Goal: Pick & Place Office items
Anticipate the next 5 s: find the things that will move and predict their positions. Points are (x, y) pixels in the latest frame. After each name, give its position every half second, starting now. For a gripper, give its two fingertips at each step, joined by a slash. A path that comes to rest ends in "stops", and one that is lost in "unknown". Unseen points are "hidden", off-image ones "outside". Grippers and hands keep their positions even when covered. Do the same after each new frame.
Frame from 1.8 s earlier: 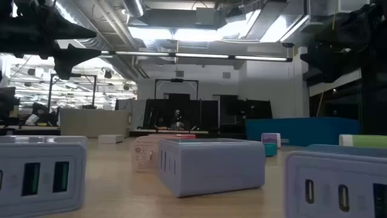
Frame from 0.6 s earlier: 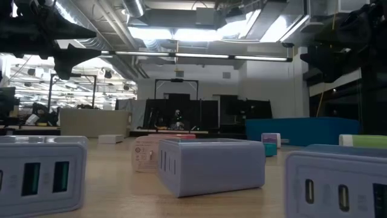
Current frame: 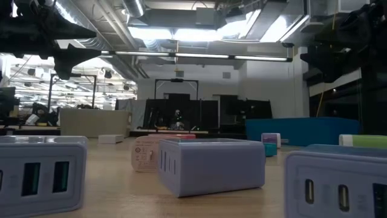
robot's left gripper: (102, 53)/(98, 37) (102, 53)/(98, 37) (103, 43)/(100, 25) (97, 19)/outside (97, 12)/outside (98, 21)/outside outside outside outside (117, 38)/(112, 18) (121, 36)/outside
robot's right gripper: (314, 39)/(300, 58) (314, 39)/(300, 58) (314, 40)/(300, 58) (314, 39)/(300, 58) (314, 40)/(300, 58) (310, 35)/(299, 49) outside outside outside outside outside

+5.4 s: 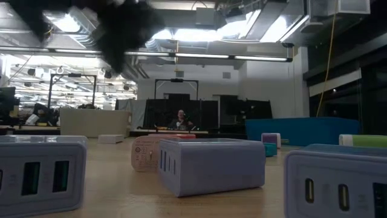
lavender multi-port charger: (35, 176) (35, 176) (35, 176) (58, 162) (97, 140) (136, 118) (192, 77) (252, 31) (249, 52) (255, 73) (240, 54)
lavender multi-port charger: (212, 167) (212, 167) (212, 167) (218, 166) (229, 165) (240, 164) (246, 163) (251, 162) stops
pink wall charger: (157, 154) (157, 154) (157, 154) (161, 153) (168, 152) (175, 152) (178, 151) stops
robot's left gripper: (114, 82)/(47, 59) (111, 75)/(13, 39) (127, 97)/(4, 64) (118, 152)/outside (99, 195)/outside (134, 155)/(74, 150) (221, 49)/(213, 27) (252, 42)/(258, 31) (257, 59)/(260, 50) (259, 85)/(265, 77) (238, 56)/(241, 57)

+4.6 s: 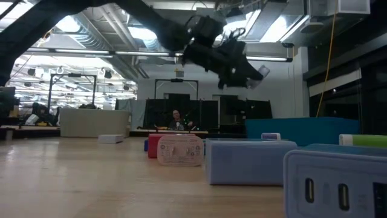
lavender multi-port charger: (256, 77) (236, 48) (244, 33) (252, 18) (255, 14) (256, 13) (264, 12) (290, 37) (311, 90) hidden hidden
robot's left gripper: (256, 82)/(262, 76) (233, 52)/(235, 54) (249, 25)/(250, 27) (253, 17)/(256, 20) (255, 17)/(258, 20) (255, 15)/(257, 19) (244, 13)/(248, 17) (206, 33)/(212, 33) (208, 40)/(214, 39) stops
robot's right gripper: outside outside (269, 4)/(282, 19) (262, 1)/(274, 18) (253, 4)/(265, 21) (255, 7)/(260, 14) (258, 5)/(263, 12) (292, 35)/(298, 38) (302, 96)/(310, 97) (303, 107)/(317, 109) (269, 67)/(276, 75)

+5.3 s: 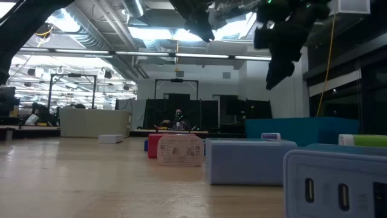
purple and white charger: (271, 140) (271, 140) (271, 140) (271, 140) (271, 140) (266, 99) (261, 57) hidden hidden hidden hidden
robot's left gripper: (209, 41)/(214, 39) (208, 43)/(213, 40) (207, 44)/(211, 40) (206, 46)/(209, 41) (203, 48)/(205, 44) (200, 49)/(203, 46) (199, 49)/(202, 45) (207, 42)/(212, 33) (210, 46)/(215, 37) (201, 54)/(204, 43) (237, 53)/(245, 34)
robot's right gripper: (267, 83)/(267, 90) (272, 105)/(270, 111) (266, 128)/(266, 132) (266, 142)/(266, 144) (270, 151)/(271, 151) (233, 100)/(236, 105) (241, 48)/(245, 53) (280, 104)/(285, 105) (273, 103)/(288, 109) (258, 72)/(269, 79) (257, 57)/(265, 65)

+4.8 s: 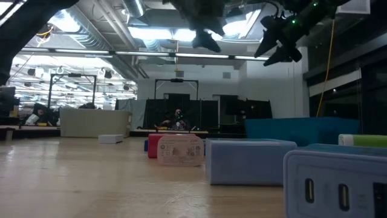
robot's left gripper: (221, 52)/(225, 36) (229, 51)/(243, 32) (204, 72)/(210, 52) (179, 83)/(170, 70) (169, 124)/(164, 116) (172, 136)/(170, 131) (159, 142)/(157, 142) (170, 132)/(168, 134) (175, 127)/(166, 129) (189, 119)/(180, 122) (182, 129)/(170, 134)
robot's right gripper: (254, 58)/(263, 66) (261, 47)/(268, 57) (264, 31)/(270, 47) (266, 23)/(273, 40) (264, 17)/(271, 36) stops

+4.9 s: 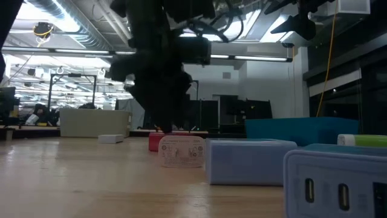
red charger: (171, 142) (171, 142) (222, 94) (237, 45) (247, 62) hidden hidden hidden hidden hidden hidden
robot's left gripper: (182, 128)/(170, 133) (178, 151)/(165, 157) (224, 111)/(230, 101) (247, 38)/(248, 21) (246, 73)/(250, 61) (282, 91)/(288, 81) (275, 104)/(282, 95) (276, 101)/(284, 88) (259, 62)/(266, 52) (203, 32)/(189, 24) (192, 88)/(185, 79)
robot's right gripper: (264, 15)/(270, 34) (264, 15)/(270, 34) (256, 1)/(261, 20) outside/(261, 16) outside/(261, 17) outside/(261, 17) outside/(261, 17) outside/(261, 17) outside/(259, 12) outside/(258, 9) outside/(259, 9)

